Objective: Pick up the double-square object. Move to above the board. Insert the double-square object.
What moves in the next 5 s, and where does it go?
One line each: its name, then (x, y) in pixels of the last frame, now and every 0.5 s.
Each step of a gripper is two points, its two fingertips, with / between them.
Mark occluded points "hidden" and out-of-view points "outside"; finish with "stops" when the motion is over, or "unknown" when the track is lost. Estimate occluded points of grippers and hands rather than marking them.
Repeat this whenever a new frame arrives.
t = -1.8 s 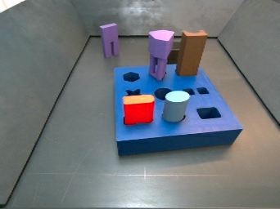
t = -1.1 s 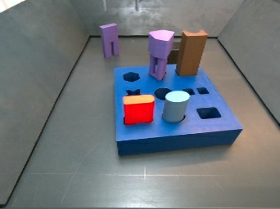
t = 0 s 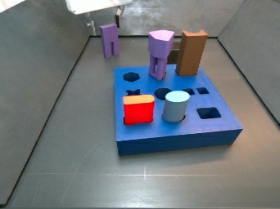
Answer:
purple double-square block: (110, 41) (110, 41) (109, 41) (107, 41) (105, 39) (101, 32) (95, 20) (89, 8) (85, 1) hidden hidden
gripper: (118, 29)/(97, 35) (118, 32)/(97, 38) (114, 36)/(102, 40) (112, 37)/(102, 40) (112, 38)/(102, 40) (107, 30)/(97, 32) (99, 13)/(88, 15) outside outside outside outside

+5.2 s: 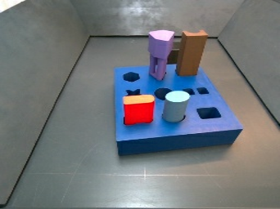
purple double-square block: hidden hidden hidden hidden hidden hidden hidden hidden (141, 0) (152, 1) (173, 3)

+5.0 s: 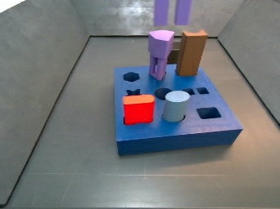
purple double-square block: (173, 3) (191, 3) (192, 3) (191, 10) (200, 25) (212, 42) (214, 60) (204, 68) (200, 69) (201, 75) (201, 81)
gripper: outside outside outside outside (211, 24)/(191, 23) (228, 35)/(209, 38) (222, 59)/(205, 62) (215, 65)/(198, 67) (208, 65)/(191, 67) (209, 71)/(193, 73) (208, 84)/(192, 85)

